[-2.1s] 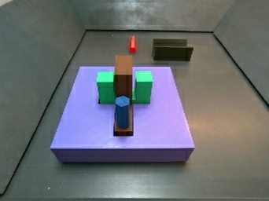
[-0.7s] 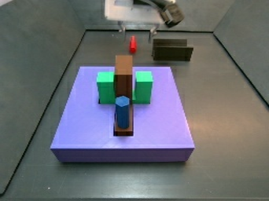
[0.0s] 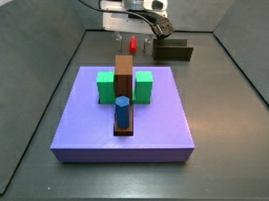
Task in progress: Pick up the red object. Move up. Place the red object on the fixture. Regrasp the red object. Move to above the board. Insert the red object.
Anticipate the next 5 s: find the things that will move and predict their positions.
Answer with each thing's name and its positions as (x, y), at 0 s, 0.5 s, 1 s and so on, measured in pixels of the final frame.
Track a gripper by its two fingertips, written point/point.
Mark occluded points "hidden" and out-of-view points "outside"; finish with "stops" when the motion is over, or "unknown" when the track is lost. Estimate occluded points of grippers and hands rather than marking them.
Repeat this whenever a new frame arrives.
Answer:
red peg: (133, 44) (133, 44) (132, 44) (132, 44) (132, 43) (131, 39) (136, 29) (146, 21) (153, 17) (161, 27) (170, 31)
gripper: (144, 50)/(122, 48) (143, 50)/(120, 48) (137, 50)/(127, 49) (137, 50)/(127, 49) (137, 49)/(127, 49) (136, 40)/(126, 39) (141, 32)/(130, 31) (153, 23)/(140, 21) (160, 17)/(145, 14) (170, 28)/(156, 25) (177, 35)/(164, 32)

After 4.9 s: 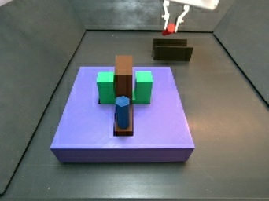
red peg: (169, 29) (172, 37) (172, 41) (172, 43) stops
gripper: (176, 31)/(163, 29) (179, 34)/(167, 32) (179, 43)/(167, 41) (187, 43)/(160, 39) (194, 24)/(165, 24) (208, 18)/(177, 23) (218, 16)/(187, 21) (217, 14)/(187, 18) (212, 22)/(182, 24) (195, 34)/(167, 34) (184, 42)/(157, 41)

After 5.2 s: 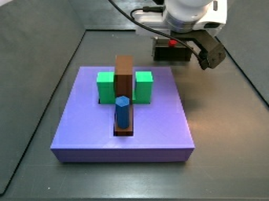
red peg: (172, 43) (171, 42) (169, 42) (168, 40) (169, 33) hidden hidden hidden hidden (135, 2) (134, 6)
gripper: (183, 43)/(156, 42) (175, 42)/(163, 42) (175, 40)/(163, 40) (174, 41)/(162, 41) (174, 34)/(161, 34) outside outside outside outside outside outside

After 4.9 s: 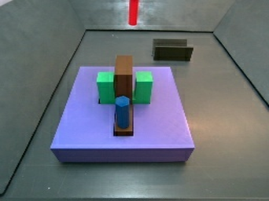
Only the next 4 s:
red peg: (134, 4) (133, 14) (131, 28) (128, 42) (125, 49) (125, 50) (123, 54) (126, 61) (127, 63)
gripper: outside outside (140, 19)/(121, 17) (136, 35)/(119, 33) (134, 40)/(117, 37) (134, 43)/(117, 40) (132, 47)/(115, 44) (136, 57)/(120, 54) (136, 56)/(120, 54)

